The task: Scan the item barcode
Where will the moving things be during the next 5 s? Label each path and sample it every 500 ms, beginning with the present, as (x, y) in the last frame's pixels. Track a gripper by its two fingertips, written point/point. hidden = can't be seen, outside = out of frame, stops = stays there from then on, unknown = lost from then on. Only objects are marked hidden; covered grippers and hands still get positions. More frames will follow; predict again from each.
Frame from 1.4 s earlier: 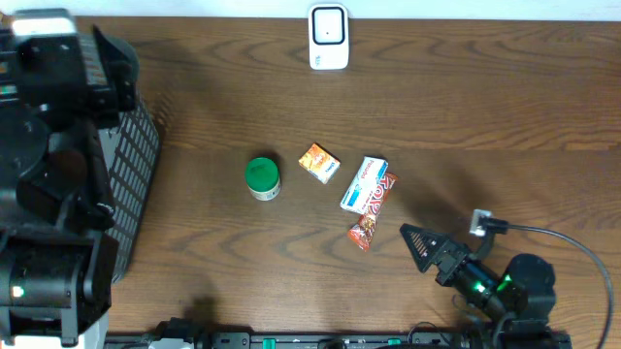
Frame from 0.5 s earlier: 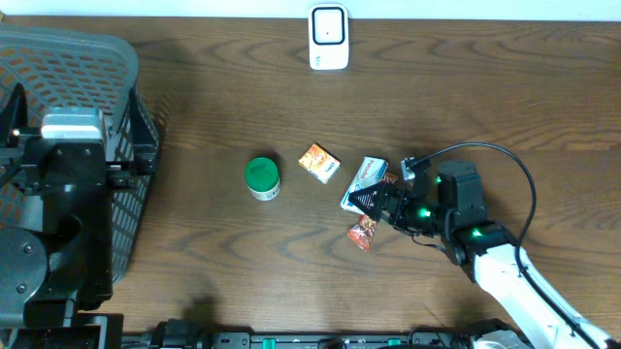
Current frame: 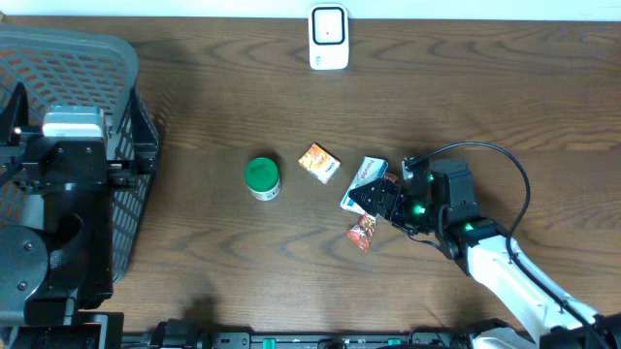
robot's right gripper: (351, 193)/(377, 208) (350, 192)/(375, 208) (349, 192)/(372, 209) (349, 188)/(373, 205) (350, 182)/(375, 198) (349, 178)/(372, 195) (347, 175)/(369, 192) (340, 180)/(363, 198) (341, 185)/(358, 198) (350, 196)/(356, 200) (355, 192)/(357, 194)

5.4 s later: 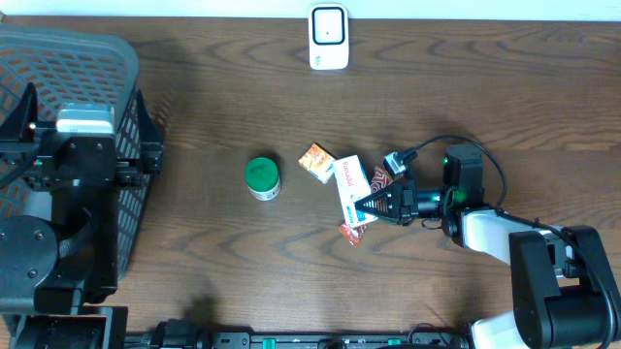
white and blue Panadol box: (354, 191) (355, 198) (356, 192) (356, 185) (344, 202) (328, 224) stops
robot's left gripper: (40, 87)/(136, 93) (71, 115)/(155, 126) (92, 137)/(167, 151) (119, 136)/(183, 154) stops
robot's right gripper: (357, 207)/(356, 208) (357, 210)/(357, 210) (357, 211)/(357, 211) (356, 202)/(356, 202) (353, 217)/(353, 219) (353, 224)/(367, 234) (360, 193)/(400, 203) (300, 186)/(337, 205) (314, 210)/(346, 242) (316, 204)/(350, 234) (322, 218)/(342, 235)

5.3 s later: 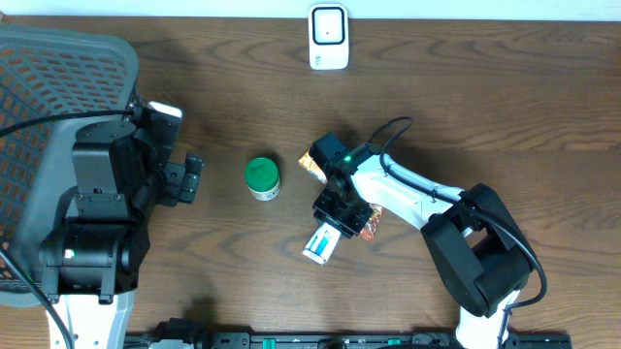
white and blue Panadol box: (329, 232) (331, 222) (333, 205) (335, 194) (346, 176) (341, 119) (322, 92) (314, 94) stops
robot's right gripper: (324, 224)/(339, 234) (323, 219)/(337, 221) (326, 187)/(335, 185) (328, 193)/(335, 188) (337, 175)/(350, 172) (334, 106)/(351, 103) (321, 58)/(339, 50) (299, 84)/(333, 55) (291, 95)/(325, 73) (298, 90)/(332, 76) (296, 92)/(325, 81)

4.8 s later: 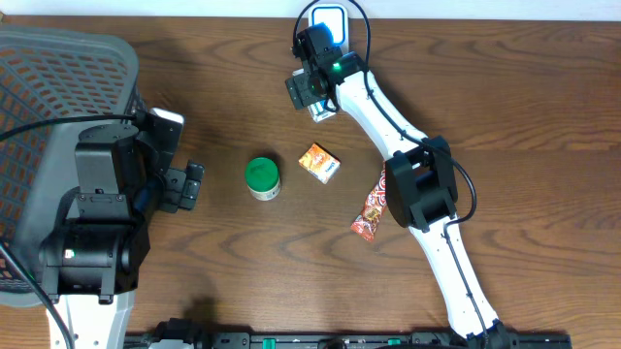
white and blue Panadol box: (314, 94) (314, 94) (317, 99) (327, 98) (327, 80) (324, 69) (328, 84) stops
robot's right gripper: (295, 91)/(327, 79) (298, 94)/(324, 84) (309, 93)/(320, 88) (327, 92)/(335, 83) (317, 69)/(317, 69) (310, 57)/(310, 57) (313, 51)/(313, 50) (300, 70)/(312, 60) (315, 56)/(319, 54) (313, 68)/(316, 68) (323, 99)/(323, 99)

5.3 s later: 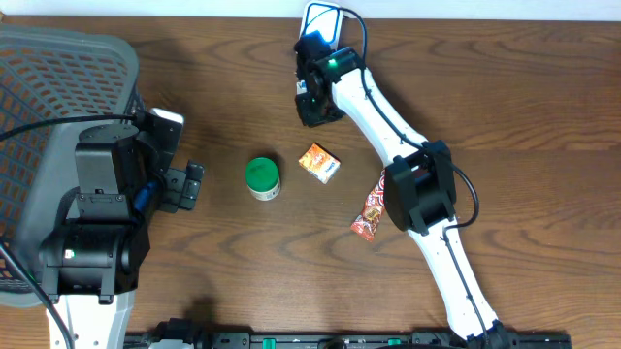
white and blue Panadol box: (328, 90) (329, 92) (329, 92) (329, 92) (329, 92) (330, 94) (322, 96) (318, 82) (318, 36) (328, 8) (360, 32)
robot's right gripper: (306, 118)/(320, 115) (288, 98)/(326, 77) (316, 84)/(342, 48) (313, 90)/(335, 56) (317, 99)/(332, 75) (330, 92)/(330, 92) (322, 96)/(322, 96) (317, 82)/(317, 82) (311, 32)/(311, 32) (316, 4)/(316, 4) (321, 16)/(321, 16)

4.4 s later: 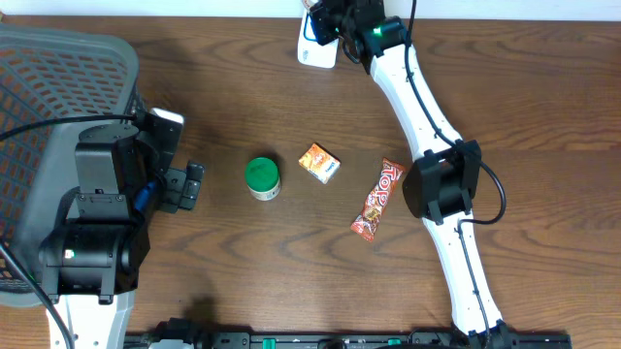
white and blue Panadol box: (321, 4) (354, 27) (386, 50) (441, 91) (529, 157) (581, 197) stops
robot's right gripper: (316, 6)/(316, 6) (318, 10)/(318, 10) (343, 40)/(343, 40) (476, 70)/(476, 70) (599, 148)/(599, 148) (565, 162)/(609, 186) (504, 100)/(552, 124) (356, 144)/(412, 143) (321, 190)/(374, 181) (336, 227)/(373, 224) (338, 223)/(378, 223)

